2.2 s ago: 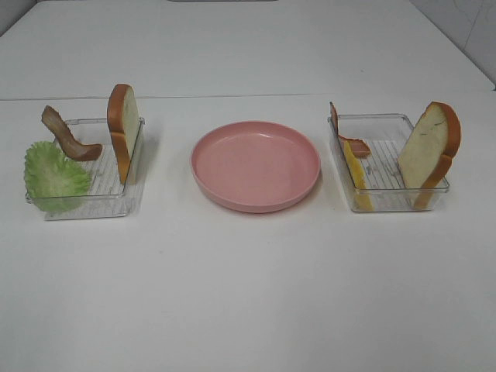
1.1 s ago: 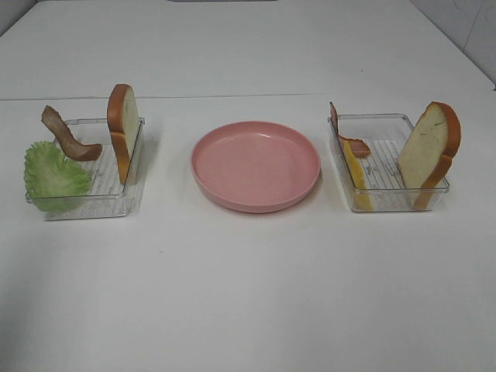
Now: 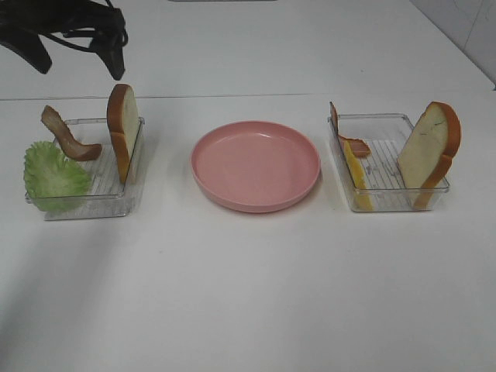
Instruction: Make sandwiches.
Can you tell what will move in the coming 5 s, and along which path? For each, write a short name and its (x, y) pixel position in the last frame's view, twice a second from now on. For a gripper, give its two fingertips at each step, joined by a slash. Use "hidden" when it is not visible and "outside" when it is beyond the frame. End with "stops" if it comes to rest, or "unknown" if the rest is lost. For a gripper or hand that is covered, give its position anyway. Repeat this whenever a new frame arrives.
bread slice: (123, 133) (123, 133) (123, 133) (117, 130) (115, 87) (187, 76) (261, 124) (278, 150) (269, 158) (257, 165) (254, 166)
left gripper: (45, 73)/(118, 79) (82, 117)/(149, 123) (107, 127)/(146, 131) (109, 116)/(126, 120) (107, 72)/(125, 75) (176, 64)/(193, 63) (250, 114)/(264, 111) (266, 139)/(280, 136) (242, 129)/(271, 126) (204, 107)/(259, 102) (131, 103)/(186, 100)

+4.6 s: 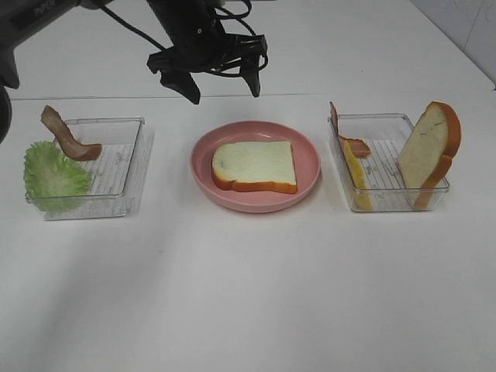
green lettuce leaf: (56, 176) (56, 176) (56, 176) (56, 176) (56, 176) (56, 176) (56, 176) (56, 176) (55, 175) (49, 155) (100, 101)
left gripper: (196, 103)/(257, 97) (114, 103)/(168, 101) (33, 102)/(80, 106) (0, 120)/(51, 125) (1, 149)/(62, 154) (2, 178)/(71, 181) (14, 179)/(59, 181) (25, 179)/(46, 181) (32, 176)/(38, 178) (29, 154)/(34, 156) (83, 101)/(88, 102)

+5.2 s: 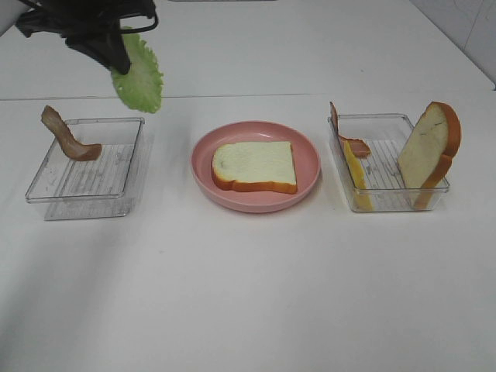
green lettuce leaf: (137, 72) (235, 105) (269, 142) (277, 158) (268, 154) (259, 158) (257, 158) stops
left gripper: (120, 73)/(125, 74) (222, 99)/(227, 99) (258, 141)/(262, 141) (260, 160)/(264, 160) (243, 158)/(250, 158) (208, 153)/(230, 154) (131, 114)/(175, 117) (53, 75)/(120, 79) (12, 92)/(84, 95) (22, 124)/(87, 124) (35, 131)/(91, 130)

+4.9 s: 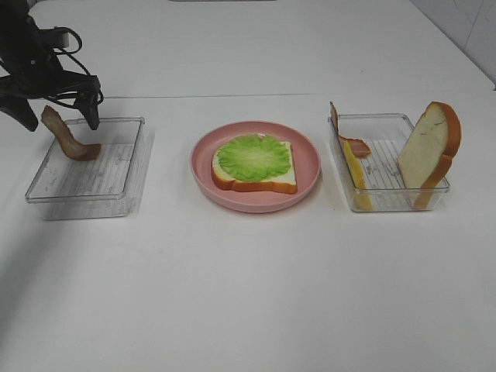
brown bacon strip: (68, 139) (68, 139) (70, 139) (76, 115) (89, 91) (198, 80) (256, 109) (299, 129) (288, 135) (267, 147) (258, 155)
left gripper: (33, 131)/(95, 129) (43, 131)/(77, 130) (59, 130)/(64, 130) (68, 103)/(73, 103) (83, 77)/(88, 77) (189, 64)/(195, 64) (250, 95)/(255, 95) (291, 115)/(296, 115) (277, 123)/(281, 122) (251, 134)/(256, 133) (239, 145)/(245, 145)

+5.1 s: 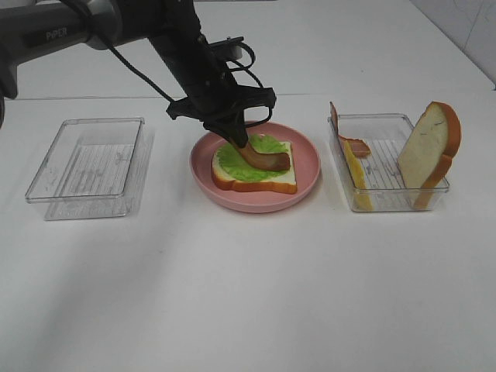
left gripper: (238, 147)/(243, 147) (187, 117)/(223, 122) (136, 88)/(202, 96) (0, 33)/(42, 39) (0, 40)/(11, 45) outside outside outside outside outside outside

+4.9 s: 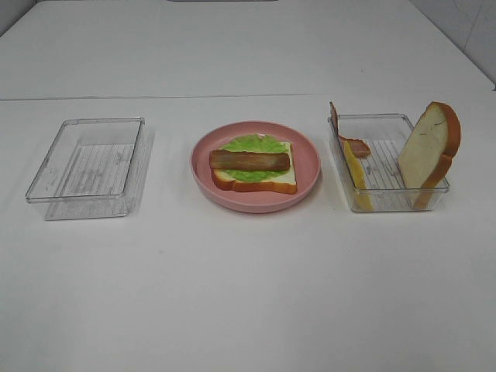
right gripper: outside outside (464, 66)/(492, 74) (375, 65)/(425, 74) (321, 84)/(381, 94) (311, 109)/(367, 117) (308, 115)/(359, 120) (312, 120)/(355, 123) (317, 123)/(351, 126) (324, 124)/(344, 126) (331, 125)/(338, 126)

